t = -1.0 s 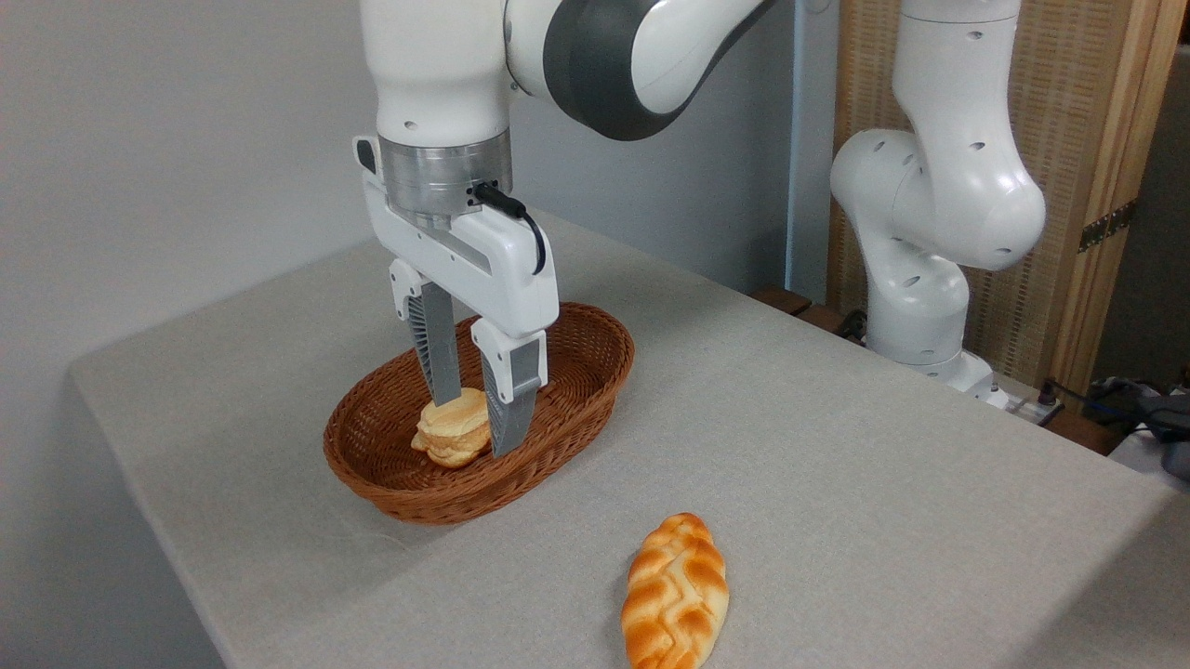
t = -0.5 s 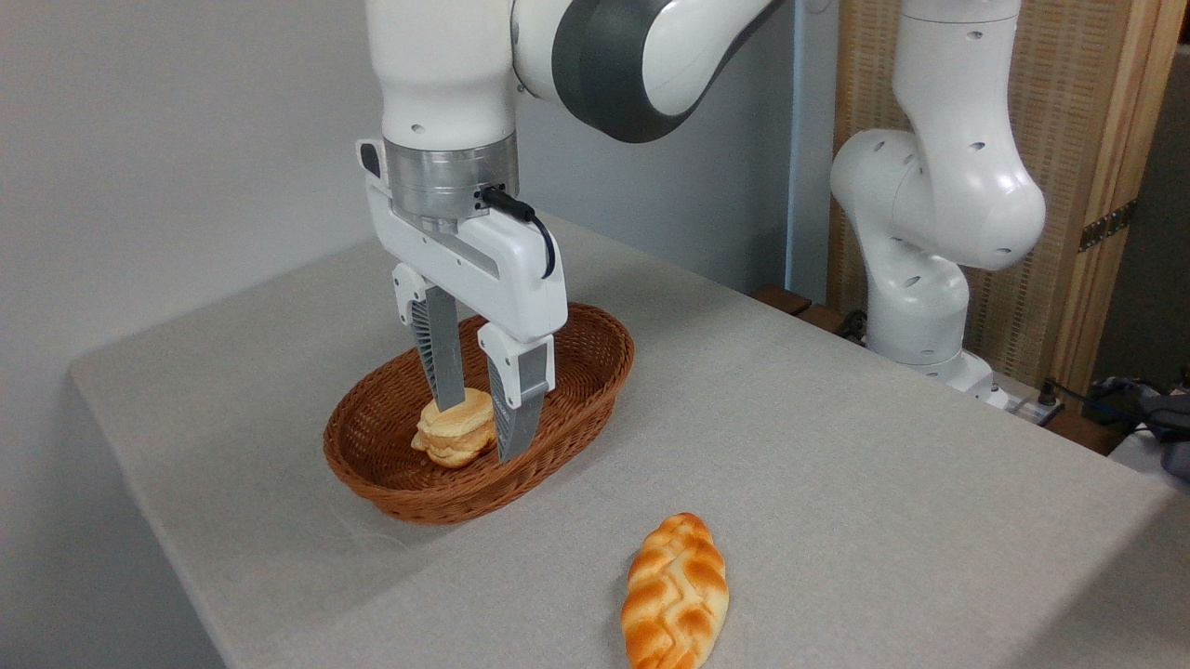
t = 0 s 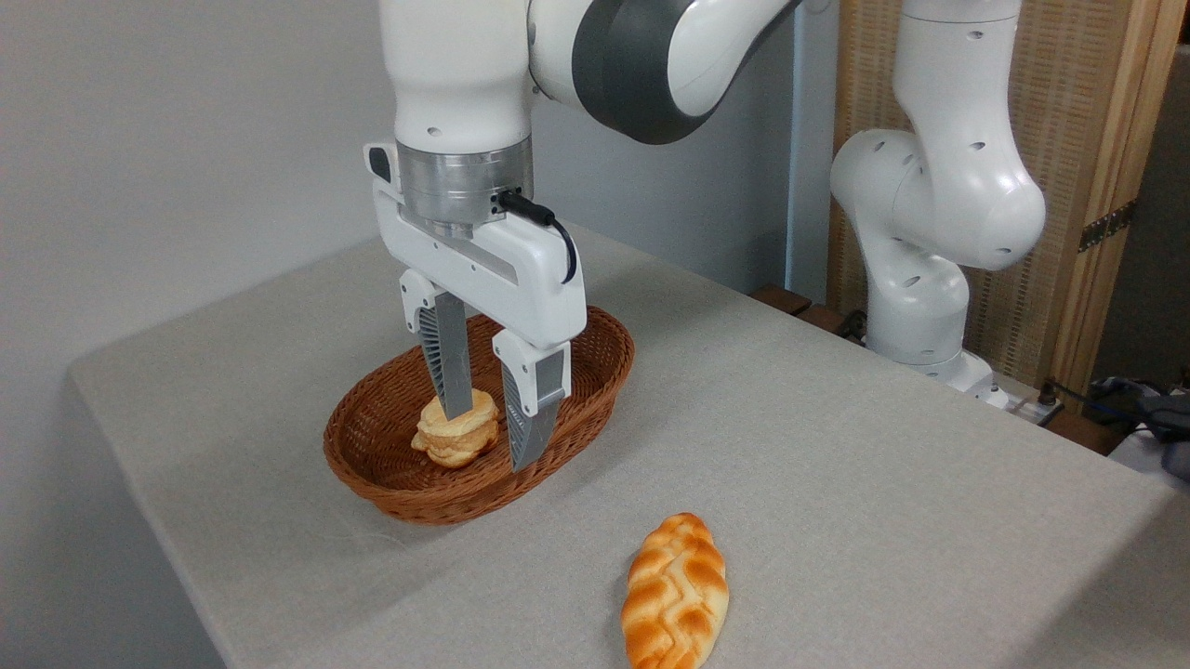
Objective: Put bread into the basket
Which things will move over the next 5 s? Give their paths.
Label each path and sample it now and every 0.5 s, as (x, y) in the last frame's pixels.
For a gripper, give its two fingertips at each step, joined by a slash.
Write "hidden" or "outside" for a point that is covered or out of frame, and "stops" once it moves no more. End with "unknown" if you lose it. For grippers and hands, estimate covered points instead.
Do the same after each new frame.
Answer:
braided golden bread loaf: (675, 598) (675, 598) (675, 598) (675, 598) (675, 598) (675, 598) (675, 598) (675, 598) (675, 599) (668, 599) (642, 591)
robot gripper: (456, 418)/(523, 470) (506, 454)/(586, 503) (557, 491)/(649, 536) (582, 527)/(677, 571) (601, 564)/(695, 607) (615, 593)/(709, 636) (614, 595)/(705, 639) (620, 595)/(708, 642) (621, 597)/(708, 645) (616, 594)/(699, 640) (599, 578)/(661, 615)

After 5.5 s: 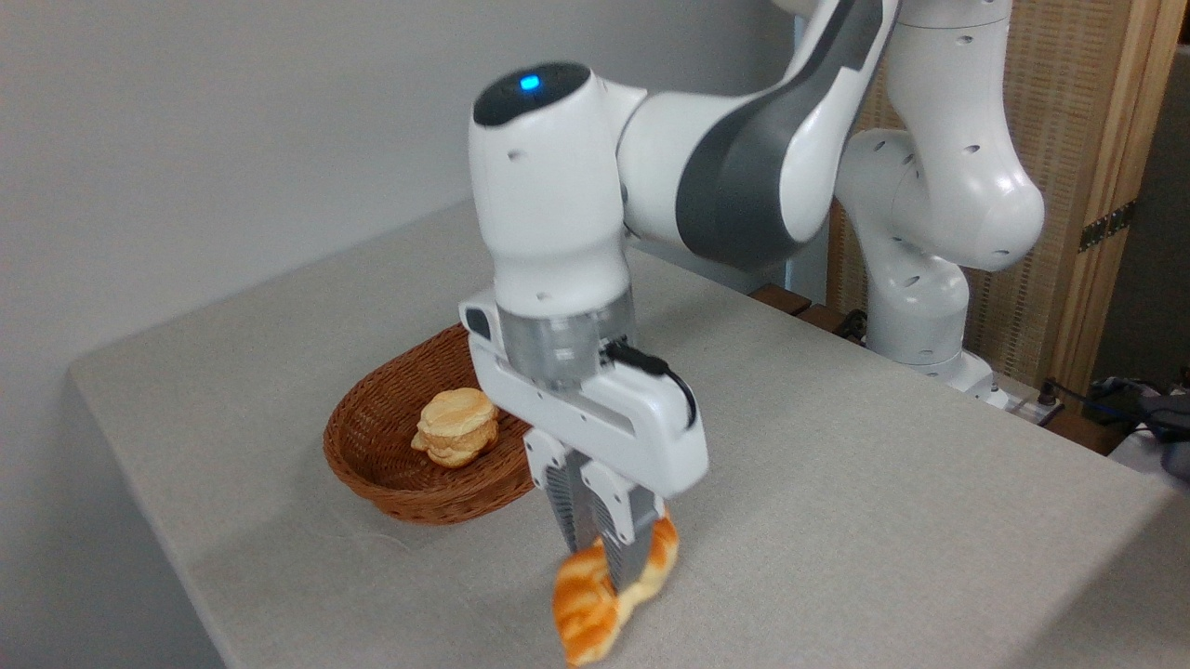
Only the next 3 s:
braided golden bread loaf: (615, 584) (495, 473) (433, 397) (438, 365) (441, 367) (429, 382) (422, 390)
robot gripper: (582, 563)/(623, 591) (470, 457)/(502, 485) (414, 383)/(439, 409) (418, 353)/(442, 378) (424, 347)/(452, 375) (420, 347)/(457, 381) (418, 347)/(459, 385)

